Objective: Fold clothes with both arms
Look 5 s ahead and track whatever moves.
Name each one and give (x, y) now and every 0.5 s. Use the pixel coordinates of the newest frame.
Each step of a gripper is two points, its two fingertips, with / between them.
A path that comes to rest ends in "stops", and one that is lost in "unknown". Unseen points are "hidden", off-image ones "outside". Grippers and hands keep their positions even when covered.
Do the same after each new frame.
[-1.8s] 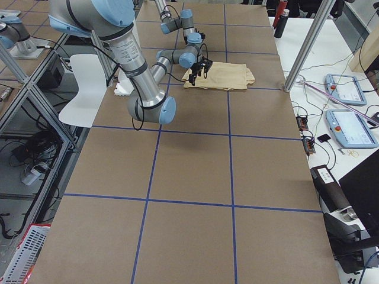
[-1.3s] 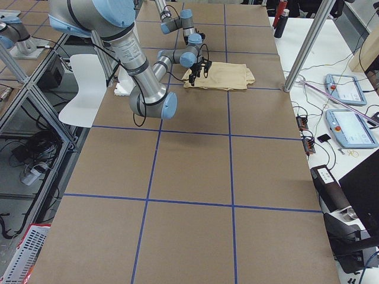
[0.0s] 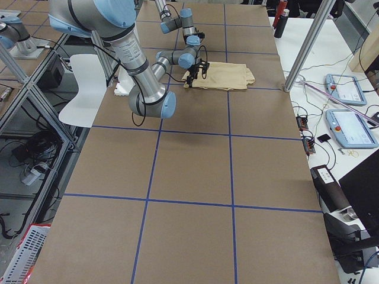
pale yellow shirt: (219, 76) (219, 76) (219, 76) (219, 76) (219, 76) (218, 76) (215, 77) (211, 78) stops
robot's left gripper: (194, 63)/(194, 63) (193, 63)/(194, 63) (193, 63)/(194, 63) (193, 63)/(194, 63) (193, 63)/(193, 63) (193, 62)/(193, 62) (191, 62)/(191, 62) (181, 64)/(181, 64) (173, 62)/(173, 62) (181, 57)/(181, 57) (196, 55)/(196, 55)
robot's right gripper: (195, 79)/(191, 87) (195, 80)/(190, 88) (195, 81)/(191, 87) (194, 82)/(192, 86) (194, 83)/(193, 84) (194, 82)/(193, 83) (191, 81)/(191, 82) (184, 83)/(183, 83) (179, 81)/(179, 82) (194, 79)/(193, 80) (207, 76)/(207, 77)

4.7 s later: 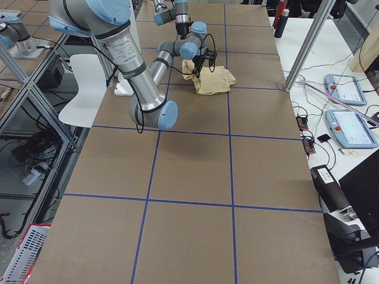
pale yellow shirt: (210, 78) (212, 78) (215, 79) stops
robot's left gripper: (185, 56)/(185, 56) (201, 55)/(202, 55) (214, 57)/(214, 57) (218, 58)/(218, 59) (218, 59)/(219, 59) (220, 60)/(220, 60) (220, 60)/(221, 60) (219, 55)/(225, 57) (224, 45)/(230, 46) (225, 37)/(230, 39) (224, 36)/(229, 38)
robot's right gripper: (198, 77)/(198, 78) (211, 77)/(210, 78) (216, 78)/(216, 78) (223, 76)/(223, 77) (225, 78)/(224, 79) (226, 80)/(225, 81) (227, 76)/(225, 79) (231, 69)/(227, 79) (224, 65)/(222, 75) (210, 69)/(210, 78) (211, 70)/(212, 78)

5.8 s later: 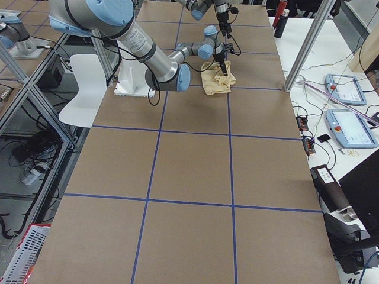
robot's right gripper: (225, 69)/(227, 76) (235, 63)/(237, 71) (230, 57)/(232, 64) (218, 65)/(218, 72) (216, 71)/(215, 78) (223, 72)/(223, 80) (231, 73)/(232, 81) (237, 73)/(238, 81) (233, 65)/(234, 74) (226, 65)/(227, 73) (228, 69)/(229, 77)

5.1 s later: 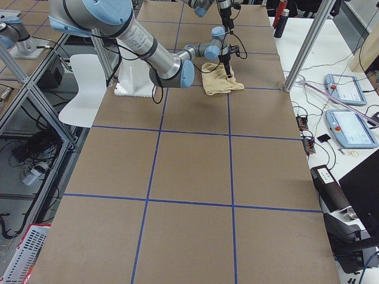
robot's left gripper: (227, 32)/(231, 35) (227, 32)/(231, 35) (227, 32)/(231, 35) (229, 29)/(233, 32) (232, 23)/(236, 25) (236, 17)/(239, 18) (233, 16)/(235, 18) (231, 13)/(231, 17) outside/(229, 5) outside outside/(219, 4)
robot's right gripper: (228, 69)/(230, 77) (230, 71)/(232, 79) (233, 72)/(234, 80) (240, 68)/(242, 76) (250, 73)/(252, 81) (257, 95)/(259, 105) (258, 128)/(260, 141) (249, 161)/(253, 177) (236, 181)/(241, 199) (232, 185)/(237, 203) (226, 180)/(229, 199)

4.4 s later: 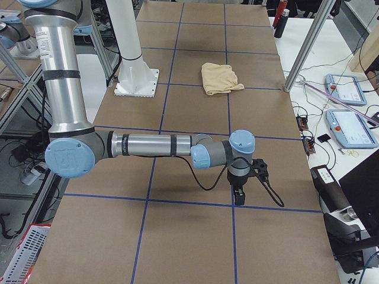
robot's left gripper: outside outside/(220, 3) outside/(217, 3) outside/(212, 2) outside/(211, 2) outside/(212, 2) stops
robot's right gripper: (232, 185)/(237, 203) (227, 180)/(231, 199) (222, 183)/(225, 202) (219, 187)/(221, 206) (219, 192)/(220, 212) (215, 175)/(214, 196) (208, 181)/(205, 201) (208, 180)/(206, 201) (209, 178)/(207, 198) stops

